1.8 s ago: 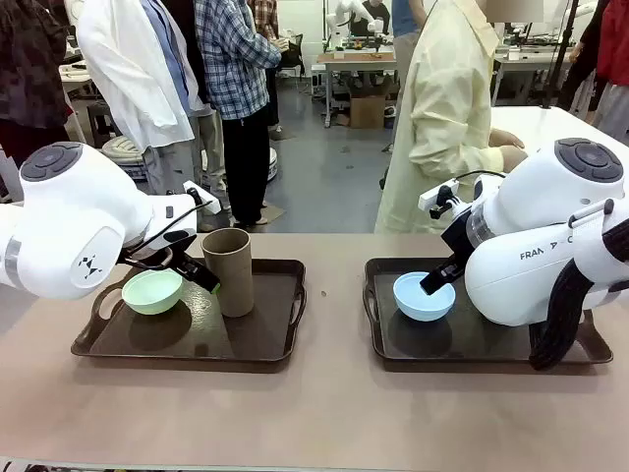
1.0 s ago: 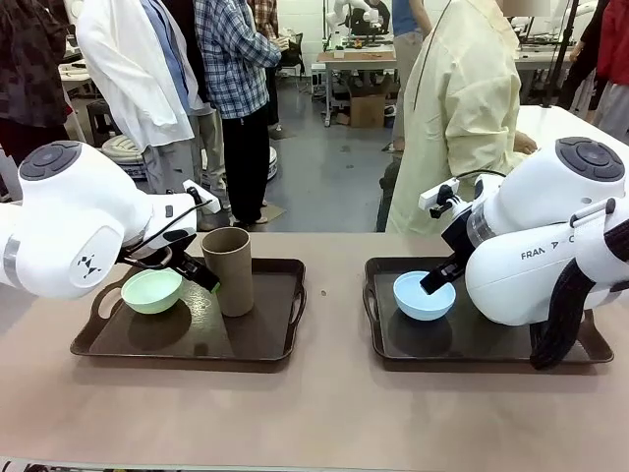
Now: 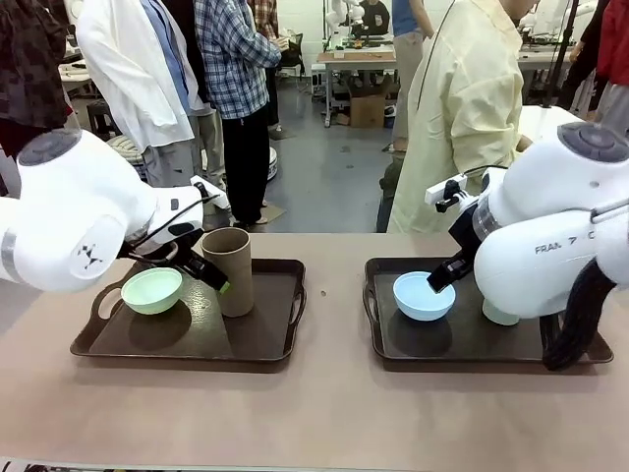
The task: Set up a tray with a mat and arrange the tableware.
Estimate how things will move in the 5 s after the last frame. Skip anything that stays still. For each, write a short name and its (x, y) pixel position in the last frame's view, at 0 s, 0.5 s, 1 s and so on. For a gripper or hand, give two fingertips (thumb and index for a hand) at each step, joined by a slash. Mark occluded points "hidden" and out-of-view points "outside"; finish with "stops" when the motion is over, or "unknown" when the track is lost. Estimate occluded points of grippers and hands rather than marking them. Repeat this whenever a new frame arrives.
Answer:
blue-green cloth mat: hidden hidden (552, 125) (536, 129) (519, 132) (482, 140) (427, 154) (371, 167) (312, 177) (252, 188) (193, 198)
hand on the left: outside outside (573, 118)/(582, 130) (549, 120)/(559, 132) (520, 121)/(529, 136) (474, 127)/(478, 142) (413, 138)/(410, 151) (352, 148)/(342, 160) (292, 160)/(283, 169) (231, 171)/(224, 177) (171, 182)/(165, 186)
hand on the right: (527, 141)/(535, 148) outside (540, 106)/(555, 110) (520, 110)/(533, 115) (505, 112)/(517, 119) (479, 122)/(490, 129) (436, 138)/(447, 147) (393, 153)/(404, 164) (338, 163)/(347, 175) (282, 173)/(289, 185) (227, 183)/(232, 196)
robot's left gripper: (221, 289)/(190, 268) (185, 290)/(153, 269) (148, 278)/(118, 271) (82, 242)/(74, 261) (57, 260)/(51, 286) (54, 254)/(45, 279) stops
robot's right gripper: (470, 265)/(434, 287) (519, 281)/(469, 301) (571, 294)/(518, 294) (621, 297)/(585, 272) outside outside stops

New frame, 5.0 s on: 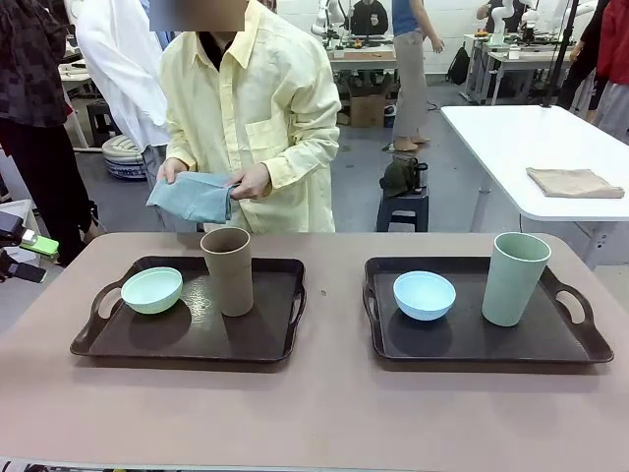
blue-green cloth mat: (193, 198) (204, 205) (203, 202) (204, 201) (219, 193) (231, 182) (231, 169) (235, 176) (239, 183) stops
hand on the left: (171, 182)/(165, 186) (176, 192)/(165, 196) (174, 188)/(164, 193) (176, 186)/(165, 191) (194, 163)/(190, 170) (213, 142)/(215, 149) (223, 135)/(227, 140) (225, 137)/(226, 149) (228, 138)/(225, 158) (225, 141)/(221, 161) (222, 145)/(216, 162)
hand on the right: (227, 183)/(232, 196) (238, 191)/(248, 201) (236, 186)/(247, 196) (239, 185)/(249, 195) (246, 191)/(252, 212) (249, 190)/(248, 213) (241, 165)/(229, 169) (238, 154)/(237, 161) (235, 143)/(244, 152) (235, 143)/(241, 152) (237, 146)/(235, 155)
robot's left gripper: (53, 253)/(43, 278) (53, 253)/(43, 278) (53, 253)/(43, 278) (53, 253)/(43, 278) (53, 253)/(43, 278) (60, 245)/(50, 262) (64, 226)/(40, 228) (55, 214)/(15, 216) (53, 215)/(13, 219) (60, 217)/(19, 220) (100, 234)/(57, 236)
robot's right gripper: outside outside outside outside outside outside (532, 166)/(499, 158) (389, 206)/(361, 225) (376, 209)/(350, 229) (366, 208)/(342, 230) (277, 228)/(271, 260)

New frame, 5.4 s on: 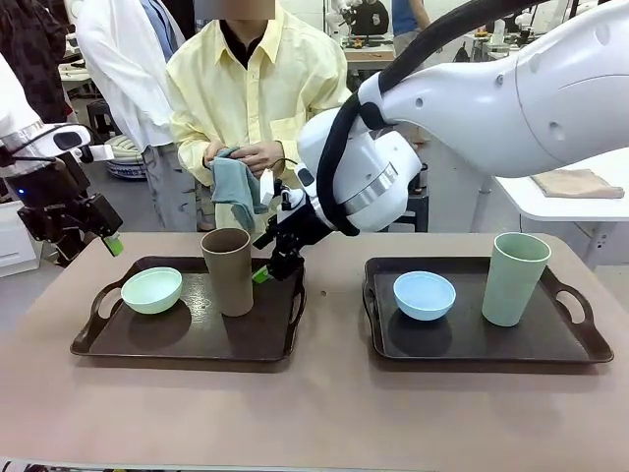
blue-green cloth mat: (237, 186) (240, 188) (244, 186) (239, 177) (227, 167) (225, 158) (230, 152) (245, 147) (226, 162) (220, 167) (222, 167)
hand on the left: (219, 147)/(211, 162) (225, 148)/(220, 161) (221, 149)/(221, 161) (209, 134)/(213, 144) (203, 106)/(207, 113) (207, 100)/(211, 106) (217, 110)/(222, 116) (214, 131)/(221, 137) (214, 125)/(213, 134) (216, 117)/(209, 131) (220, 117)/(215, 130)
hand on the right: (239, 148)/(230, 156) (244, 149)/(237, 157) (261, 147)/(257, 155) outside outside outside (234, 102)/(236, 111) (250, 98)/(252, 110) (233, 119)/(231, 130) (226, 126)/(221, 139) (230, 127)/(223, 139)
robot's left gripper: (114, 253)/(72, 256) (120, 256)/(79, 260) (131, 261)/(91, 265) (133, 270)/(94, 270) (138, 281)/(100, 280) (141, 285)/(103, 283) (146, 289)/(109, 288) (152, 290)/(114, 289) (154, 293)/(126, 293) (147, 294)/(138, 294) (142, 293)/(140, 293)
robot's right gripper: (256, 247)/(255, 278) (255, 251)/(249, 278) (256, 256)/(251, 283) (252, 264)/(245, 289) (237, 266)/(229, 291) (230, 269)/(222, 294) (228, 270)/(221, 295) (229, 269)/(221, 294) (221, 283)/(220, 286) (223, 278)/(220, 290) (227, 272)/(221, 293)

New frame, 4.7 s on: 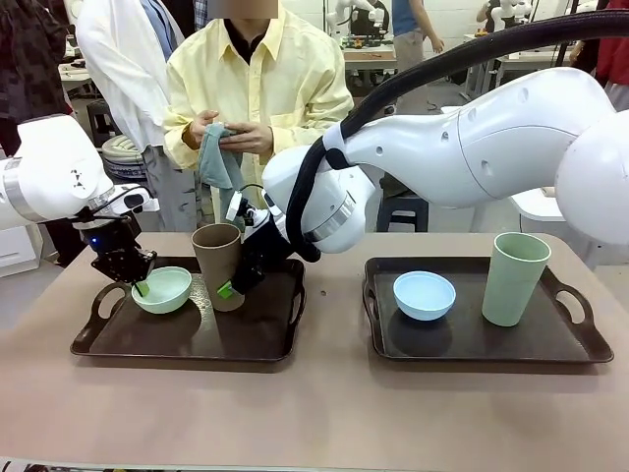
light green bowl: (161, 290) (160, 290) (136, 229) (123, 196) (119, 186) stops
tall brown cup: (220, 266) (221, 265) (215, 204) (208, 176) (205, 170) stops
blue-green cloth mat: (221, 167) (223, 167) (234, 179) (250, 185) (249, 176) (226, 181) (201, 221) (185, 272) (186, 308) (187, 322) (188, 318)
hand on the left: (217, 113)/(209, 130) (222, 120)/(218, 130) (217, 125)/(219, 135) (183, 121)/(186, 128) (151, 105)/(159, 117) (116, 122)/(123, 133) (79, 196)/(80, 206) (58, 269)/(53, 281) (61, 293)/(49, 308) (108, 275)/(96, 285) (141, 254)/(131, 258)
hand on the right: (226, 125)/(219, 141) (232, 129)/(225, 138) outside outside outside (334, 167)/(329, 177) (317, 211)/(310, 225) (300, 264)/(297, 284) (299, 285)/(314, 310) (295, 270)/(312, 289) (298, 254)/(310, 261)
robot's left gripper: (144, 294)/(140, 294) (141, 293)/(139, 294) (118, 243)/(116, 243) (97, 188)/(95, 188) stops
robot's right gripper: (221, 284)/(220, 286) (227, 269)/(221, 290) (226, 212)/(218, 237) (220, 179)/(209, 206) stops

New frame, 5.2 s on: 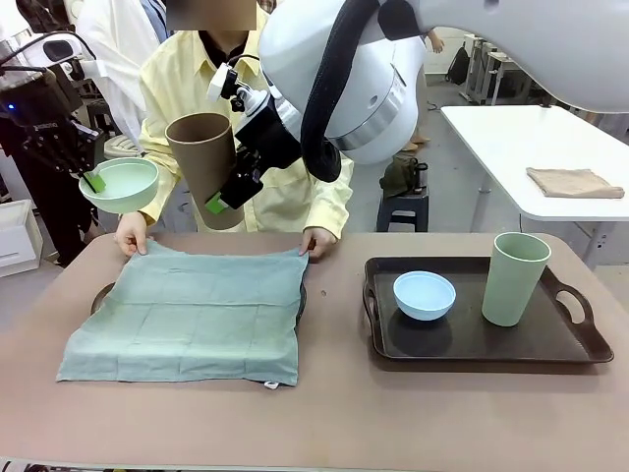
light green bowl: (119, 186) (125, 202) (130, 219) (137, 236) (143, 253) (150, 271) (158, 285) (161, 291) (164, 295) (167, 299) (167, 300)
tall brown cup: (205, 170) (209, 185) (213, 200) (218, 218) (225, 236) (232, 255) (238, 274) (239, 278) stops
hand on the left: (143, 252)/(133, 255) outside outside outside outside outside outside outside outside (460, 192)/(458, 201) outside
robot's left gripper: (97, 190)/(95, 190) (97, 190)/(95, 190) (105, 211)/(103, 211) (120, 253)/(119, 253) (130, 274)/(128, 274) (131, 276)/(130, 276) (138, 291)/(136, 291) (144, 297)/(142, 297) (162, 301)/(132, 302) (158, 301)/(135, 302) (157, 286)/(119, 288)
robot's right gripper: (220, 181)/(209, 207) (220, 181)/(209, 207) (222, 198)/(214, 225) (226, 244)/(222, 270) (234, 267)/(230, 291) (234, 265)/(231, 290) (242, 279)/(241, 303) (240, 284)/(241, 308) (241, 281)/(242, 308) (245, 281)/(243, 308) (274, 284)/(269, 308)

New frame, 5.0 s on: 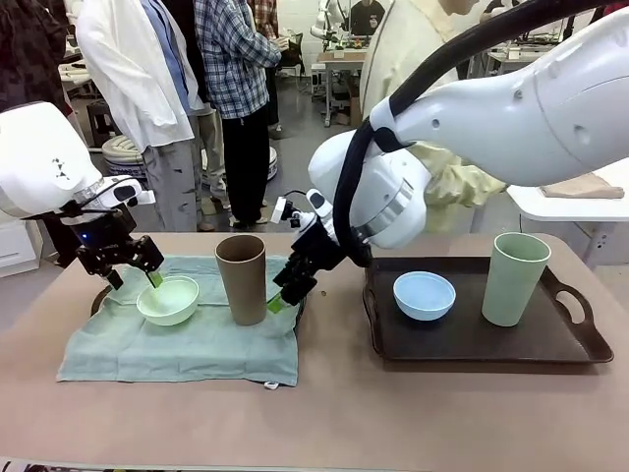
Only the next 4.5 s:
beige folded cloth: (574, 183) (574, 183) (574, 183) (576, 181) (564, 168) (549, 151) (534, 153) (506, 160) (469, 167) (432, 173)
hand on the left: outside (558, 167)/(559, 176) (594, 181)/(595, 194) (604, 183)/(615, 193) (585, 167)/(592, 176) (559, 146)/(559, 155) (532, 147)/(530, 157) (494, 152)/(491, 163) (450, 155)/(445, 168) (405, 157)/(399, 172)
hand on the right: outside (523, 139)/(531, 148) (553, 147)/(556, 159) (562, 156)/(567, 164) (554, 143)/(562, 152) (541, 125)/(553, 136) (533, 130)/(544, 139) (513, 140)/(522, 148) (483, 148)/(494, 158) (453, 157)/(465, 168)
robot's left gripper: (157, 286)/(119, 288) (145, 259)/(106, 256) (148, 225)/(109, 220) (145, 205)/(102, 200) (146, 210)/(104, 206) (146, 210)/(104, 205) (139, 209)/(97, 207) (102, 208)/(62, 216) (84, 185)/(54, 214) (81, 180)/(55, 213)
robot's right gripper: (274, 284)/(269, 308) (325, 268)/(302, 283) (385, 260)/(338, 263) (409, 229)/(349, 232) (403, 234)/(345, 236) (402, 234)/(344, 236) (424, 225)/(367, 230) (518, 201)/(460, 192) outside/(589, 193) outside/(617, 217)

